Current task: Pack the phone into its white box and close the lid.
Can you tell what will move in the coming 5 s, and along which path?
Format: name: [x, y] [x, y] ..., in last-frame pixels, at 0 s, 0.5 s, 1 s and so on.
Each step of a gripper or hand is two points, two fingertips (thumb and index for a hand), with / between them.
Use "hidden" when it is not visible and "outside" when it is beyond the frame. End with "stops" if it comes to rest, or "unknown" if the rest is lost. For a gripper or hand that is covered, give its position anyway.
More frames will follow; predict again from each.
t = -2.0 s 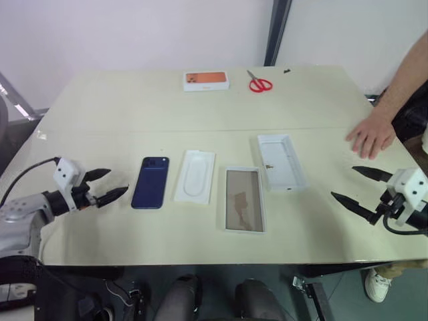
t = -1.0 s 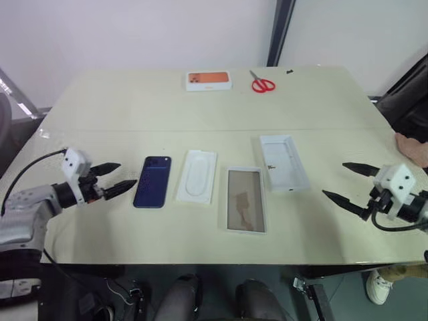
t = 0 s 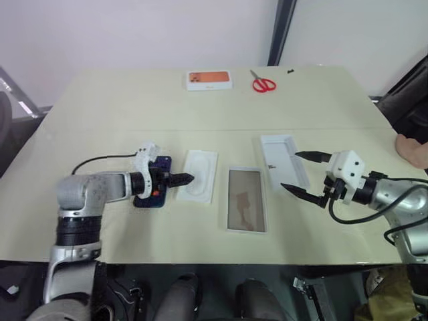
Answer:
white moulded insert tray: [197, 177] [200, 177] [202, 177] [204, 179] [203, 162] [210, 155] [216, 149] [223, 154] [235, 164] [236, 166] [233, 168]
white box base with brown interior: [245, 200] [245, 200] [245, 200] [245, 200] [245, 200] [241, 187] [237, 175] [237, 170] [236, 170] stops
left gripper: [187, 179]/[195, 177] [190, 180]/[198, 178] [189, 183]/[196, 181] [193, 184]/[195, 183] [191, 168]/[193, 167] [197, 163]/[199, 161] [203, 157]/[206, 156] [210, 161]/[212, 160] [224, 169]/[227, 167] [224, 165]/[235, 164] [201, 146]/[217, 153]
right gripper: [295, 154]/[280, 184] [294, 155]/[280, 185] [294, 156]/[280, 187] [290, 156]/[276, 185] [247, 201]/[242, 236] [239, 194]/[236, 224] [232, 187]/[230, 211] [244, 178]/[241, 203] [281, 166]/[271, 192] [273, 166]/[264, 187] [240, 154]/[238, 159]
human hand: [401, 135]/[397, 142] [412, 150]/[408, 156] [417, 156]/[413, 163] [417, 156]/[413, 163] [415, 156]/[412, 163] [414, 155]/[411, 163] [414, 155]/[410, 162] [417, 156]/[414, 163] [415, 156]/[412, 163] stops

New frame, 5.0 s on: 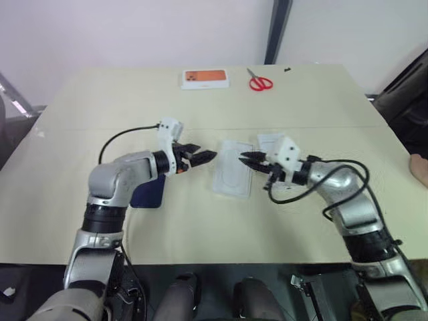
left gripper: [201, 146]/[217, 153] [171, 151]/[187, 166] [178, 154]/[193, 169] [195, 164]/[199, 168] [209, 167]/[211, 169] [209, 179]/[211, 180] [207, 177]/[208, 179] [176, 169]/[181, 172] [136, 159]/[148, 163] [130, 178]/[138, 178] [139, 181]/[152, 179]
right gripper: [240, 154]/[238, 159] [232, 167]/[231, 169] [225, 170]/[225, 172] [250, 168]/[249, 170] [249, 171]/[249, 173] [245, 169]/[244, 171] [244, 174]/[243, 176] [224, 164]/[223, 166] [198, 152]/[197, 153] [167, 175]/[166, 177] [159, 175]/[158, 177]
human hand: [413, 154]/[410, 162] [413, 154]/[409, 161] [411, 152]/[407, 160] [410, 152]/[407, 159] [410, 152]/[407, 159] [409, 154]/[415, 165] [421, 167]/[420, 173] [420, 167]/[419, 173] [419, 166]/[418, 173] [417, 165]/[416, 171] [421, 167]/[419, 173]

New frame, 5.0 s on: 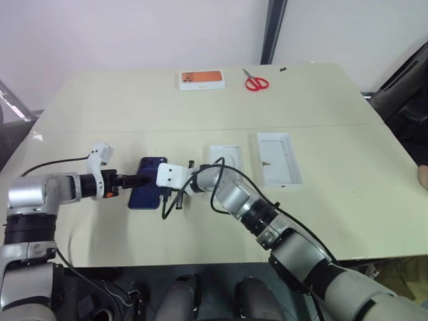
dark blue phone: [148, 183] [150, 180] [151, 179] [151, 178] [158, 168] [165, 157] [170, 158] [174, 158] [182, 156] [193, 164] [203, 174]
white moulded insert tray: [227, 172] [227, 172] [227, 172] [227, 172] [226, 172] [225, 171] [225, 172] [223, 172] [209, 176] [203, 176] [202, 177]
white box base with brown interior: [227, 173] [227, 173] [227, 173] [227, 173] [226, 173] [225, 173] [225, 173] [223, 174] [209, 177] [203, 178] [202, 178]
left gripper: [139, 181]/[152, 179] [143, 181]/[158, 175] [152, 184]/[156, 182] [151, 184]/[154, 182] [159, 172]/[162, 170] [167, 160]/[170, 159] [171, 161]/[173, 159] [174, 162]/[177, 160] [183, 161]/[186, 159] [192, 171]/[196, 168] [191, 169]/[201, 158]
right gripper: [159, 175]/[158, 177] [161, 175]/[160, 177] [164, 174]/[163, 176] [168, 173]/[167, 175] [194, 178]/[193, 192] [219, 183]/[218, 209] [219, 191]/[218, 203] [218, 196]/[217, 202] [218, 192]/[216, 202] [235, 179]/[230, 197] [239, 175]/[233, 195]

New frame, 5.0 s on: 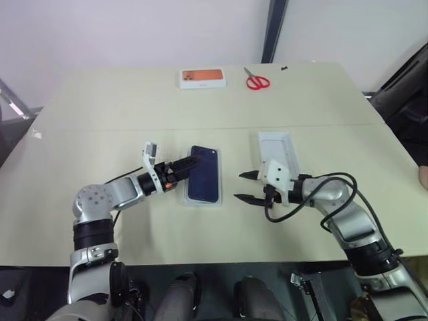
dark blue phone: [203, 174] [202, 176] [202, 176] [217, 176] [235, 176] [245, 175] stops
white moulded insert tray: [202, 177] [202, 177] [202, 177] [217, 176] [235, 176] [245, 176] stops
white box base with brown interior: [202, 178] [202, 178] [202, 178] [217, 178] [236, 177] [246, 177] stops
white box lid with blue phone picture: [278, 159] [278, 159] [278, 159] [282, 158] [287, 157] [290, 155] [289, 155] [287, 154] stops
left gripper: [191, 169]/[201, 158] [185, 167]/[195, 159] [178, 166]/[180, 165] [196, 173]/[198, 172] [215, 174]/[217, 173] [226, 173]/[227, 172] [226, 174]/[227, 173] [224, 175]/[225, 174] [213, 165]/[225, 171] [197, 156]/[211, 171] [194, 160]/[204, 187]
right gripper: [239, 175]/[233, 195] [235, 174]/[230, 192] [231, 169]/[231, 170] [240, 169]/[239, 171] [252, 168]/[252, 169] [262, 169]/[261, 171] [261, 169]/[261, 170] [260, 169]/[259, 170] [265, 157]/[258, 167] [278, 148]/[262, 167] [277, 154]/[265, 174]
human hand: [421, 167]/[420, 173] [421, 167]/[419, 173] [421, 167]/[420, 173] [423, 169]/[422, 176] [426, 173]/[425, 179] [427, 174]/[427, 180] [426, 171]/[425, 177] [424, 169]/[423, 175] stops

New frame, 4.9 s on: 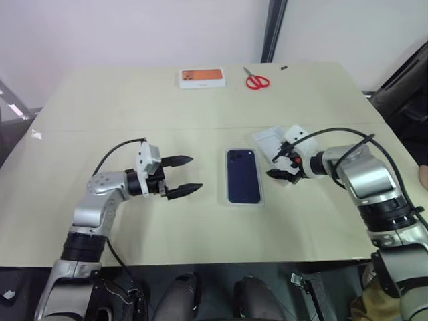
white box lid with blue phone picture: [285, 154] [285, 154] [285, 154] [284, 155] [282, 154] [282, 143] [272, 128] [229, 125] [216, 149] [209, 167] [214, 169]
left gripper: [193, 159]/[203, 185] [198, 168]/[207, 195] [200, 170]/[208, 197] [200, 169]/[210, 195] [203, 169]/[213, 195] [202, 169]/[213, 195] [199, 165]/[211, 189] [177, 144]/[192, 163] [177, 146]/[193, 163] [182, 152]/[197, 169] [201, 171]/[205, 175]
right gripper: [278, 153]/[265, 173] [276, 160]/[264, 178] [274, 163]/[264, 178] [272, 167]/[267, 173] [268, 166]/[265, 168] [270, 155]/[267, 157] [261, 138]/[259, 140] [227, 137]/[225, 137] [213, 160]/[211, 159] [206, 172]/[204, 171] [211, 171]/[209, 169]
human hand: [421, 167]/[420, 173] [422, 167]/[420, 173] [422, 166]/[420, 173] [422, 167]/[421, 173] outside outside [425, 173]/[425, 181] stops

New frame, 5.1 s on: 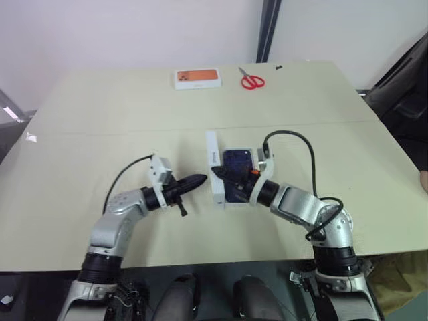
white box lid with blue phone picture: [215, 169] [223, 167] [236, 173] [235, 175] [240, 175] [246, 175] [247, 175] [247, 175] [247, 175] [246, 177] [245, 179]
left gripper: [205, 175]/[207, 177] [215, 173]/[217, 174] [228, 170]/[230, 171] [203, 172]/[204, 173] [218, 173]/[219, 174] [224, 173]/[225, 175] [226, 171]/[227, 173] [226, 171]/[227, 173] [221, 167]/[223, 168] [222, 164]/[227, 169] [209, 159]/[223, 171]
right gripper: [213, 170]/[211, 168] [233, 169]/[229, 160] [283, 152]/[265, 162] [267, 158]/[264, 160] [258, 169]/[257, 170] [264, 167]/[263, 169] [267, 169]/[266, 171] [267, 170]/[266, 171] [269, 168]/[267, 170] [262, 166]/[256, 174] [262, 156]/[247, 176]

